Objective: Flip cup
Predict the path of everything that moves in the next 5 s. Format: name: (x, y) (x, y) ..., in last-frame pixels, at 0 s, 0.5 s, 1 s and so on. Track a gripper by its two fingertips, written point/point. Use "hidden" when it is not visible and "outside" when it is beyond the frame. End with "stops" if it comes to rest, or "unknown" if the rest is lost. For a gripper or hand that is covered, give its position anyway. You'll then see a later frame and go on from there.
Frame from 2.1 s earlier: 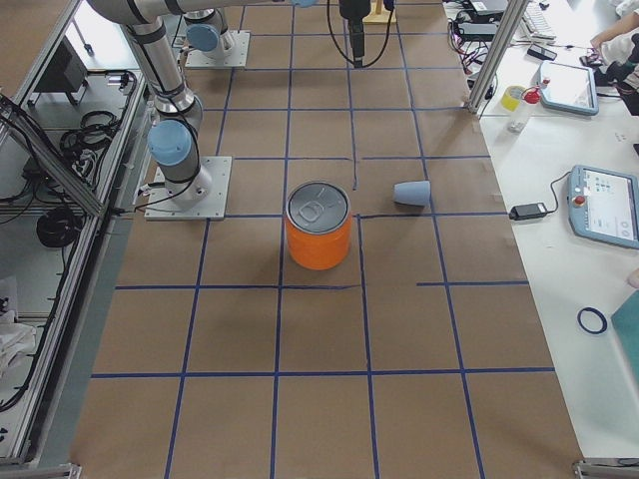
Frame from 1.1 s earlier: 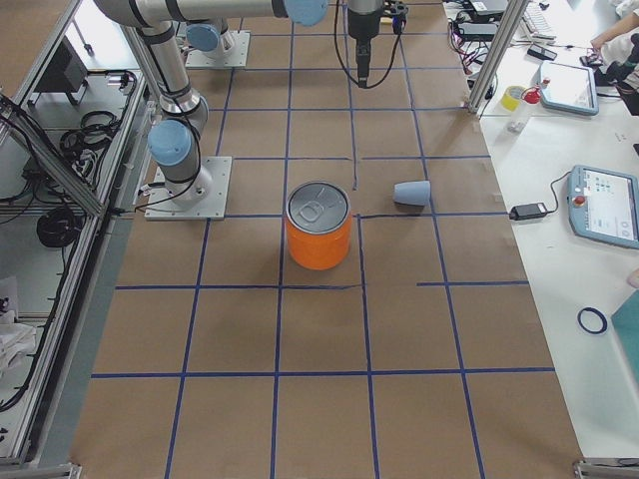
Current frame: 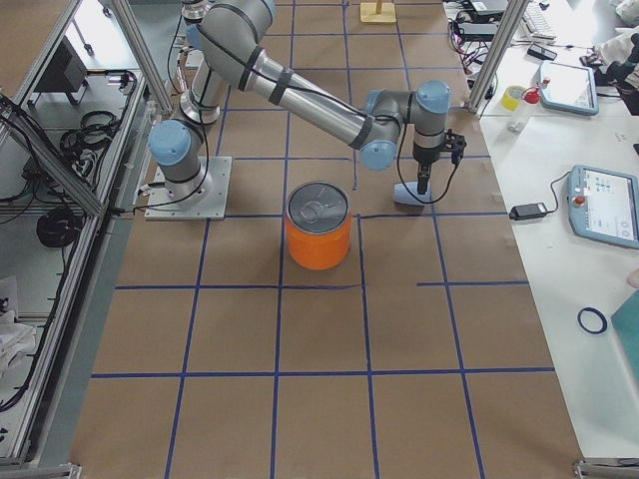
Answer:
light blue cup: (412, 194) (412, 194) (412, 194) (412, 194) (411, 191) (412, 173) (399, 136) (382, 95) (369, 88) (359, 87) (359, 88)
robot's right gripper: (424, 173)/(421, 194) (424, 176)/(422, 198) (420, 180)/(421, 202) (420, 184)/(422, 206) (417, 191)/(418, 204) (416, 180)/(418, 186) (408, 127)/(412, 132) (384, 90)/(390, 93) (367, 80)/(374, 80) (355, 88)/(362, 88) (354, 88)/(361, 87)

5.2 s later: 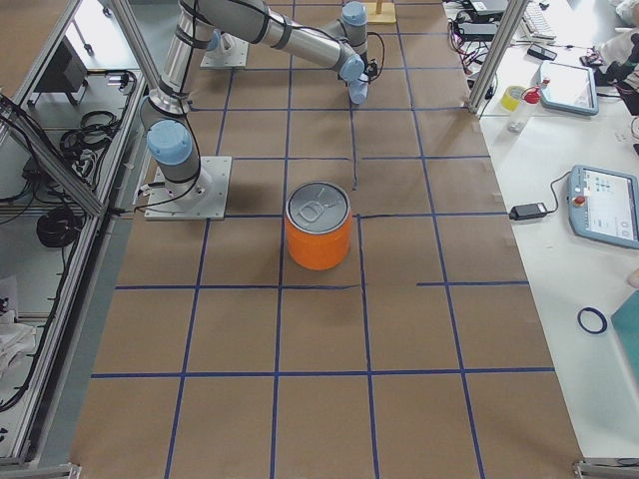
light blue cup: (358, 88) (359, 87) (359, 87) (359, 87) (359, 87) (359, 87) (359, 87) (360, 87) (362, 88) (366, 78) (371, 67)
robot's left gripper: outside outside outside outside/(343, 12) (356, 33)/(359, 41) (365, 58)/(368, 63) (368, 74)/(373, 76) (367, 81)/(371, 82) (368, 83)/(371, 84) (371, 81)/(372, 81) (378, 67)/(379, 67)
robot's right gripper: (352, 87)/(363, 86) (347, 86)/(369, 84) (348, 76)/(371, 76) (347, 62)/(372, 66) (343, 47)/(367, 57) (350, 48)/(364, 63) (352, 50)/(359, 68) stops

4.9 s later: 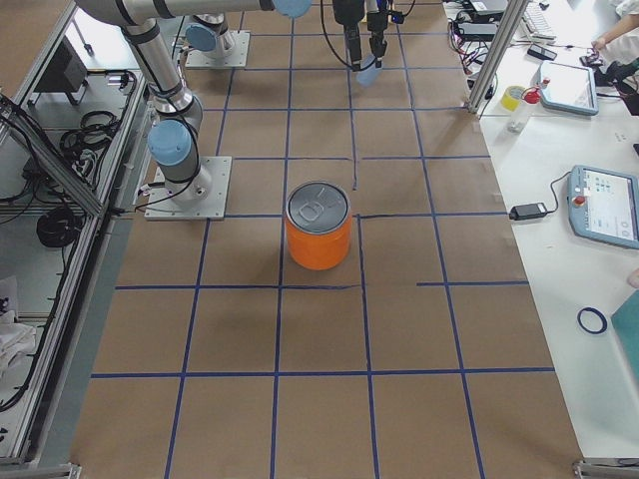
light blue cup: (369, 70) (382, 43) (393, 19) (388, 26) (384, 33) (380, 36) (377, 40) stops
robot's left gripper: (378, 68)/(378, 69) (390, 45)/(390, 46) (395, 25)/(395, 26) (393, 31)/(392, 32) (386, 35)/(385, 36) (382, 40)/(382, 41) (382, 35)/(380, 42) (378, 8)/(373, 23) outside outside outside

